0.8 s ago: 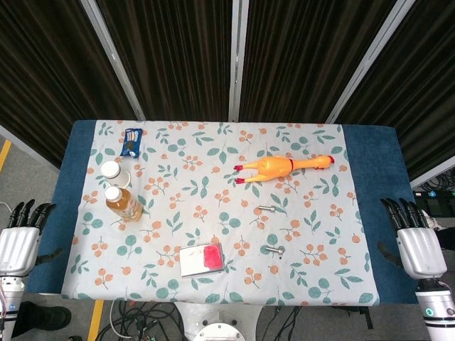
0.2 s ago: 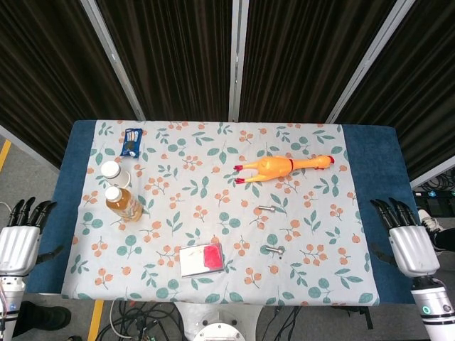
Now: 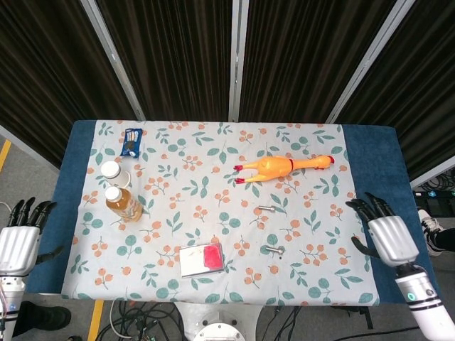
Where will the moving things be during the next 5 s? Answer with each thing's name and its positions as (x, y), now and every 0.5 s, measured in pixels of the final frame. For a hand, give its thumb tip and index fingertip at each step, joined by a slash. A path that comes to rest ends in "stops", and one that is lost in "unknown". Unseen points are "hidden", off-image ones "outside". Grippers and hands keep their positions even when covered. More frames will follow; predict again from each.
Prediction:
right robot hand: (352, 237)/(346, 202) (291, 219)/(282, 200) (266, 211)/(257, 195) (264, 215)/(257, 203) (263, 216)/(257, 207) (262, 217)/(257, 210) (261, 216)/(257, 211) (260, 215)/(257, 211) (261, 214)/(257, 208) (261, 213)/(252, 202) (268, 246)/(257, 235)

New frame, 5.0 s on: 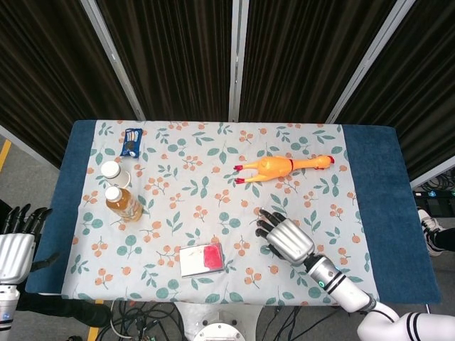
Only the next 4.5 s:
right robot hand: (268, 246)/(257, 235) (269, 251)/(259, 240) (270, 256)/(263, 249) stops

